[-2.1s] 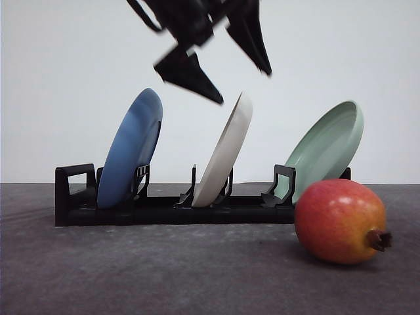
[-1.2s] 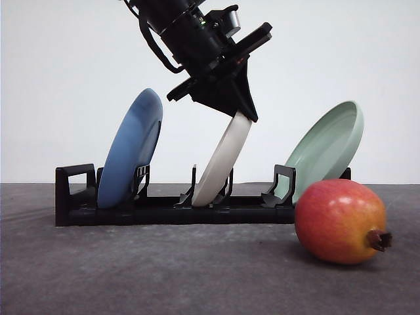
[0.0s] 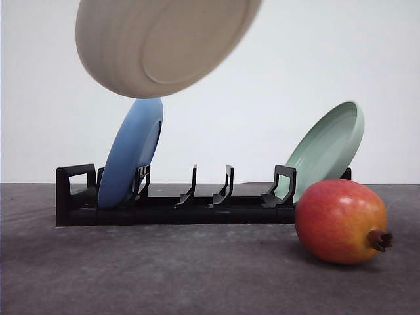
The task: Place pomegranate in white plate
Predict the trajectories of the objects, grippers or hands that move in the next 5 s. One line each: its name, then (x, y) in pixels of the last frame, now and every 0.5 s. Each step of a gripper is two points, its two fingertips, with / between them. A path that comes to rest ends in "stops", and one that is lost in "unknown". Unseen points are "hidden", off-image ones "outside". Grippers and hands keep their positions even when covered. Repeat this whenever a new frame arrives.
white plate: (168, 24) (150, 174) (147, 209) (145, 245) (144, 266) stops
red pomegranate: (341, 222) (341, 222) (341, 222) (341, 222) (341, 222) (341, 222) (341, 222) (309, 213) (228, 193) (163, 188) (158, 227)
robot's left gripper: outside (244, 155)/(244, 155) outside (221, 257)/outside (171, 61)/(243, 35) outside outside outside outside outside outside
robot's right gripper: outside outside outside outside outside (310, 74)/(356, 109) (296, 187)/(346, 200) (307, 233)/(342, 240) (252, 159)/(283, 169) (112, 200)/(158, 207) (109, 243)/(163, 241)

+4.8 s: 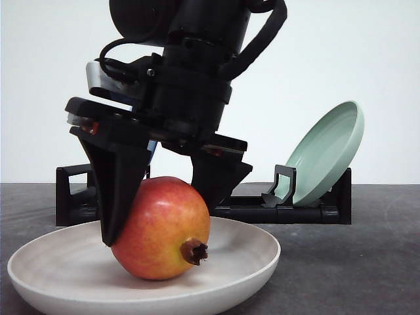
robot's right gripper: (114, 243)/(160, 241) (93, 243)/(170, 239) (154, 53)/(214, 83) outside outside outside stops

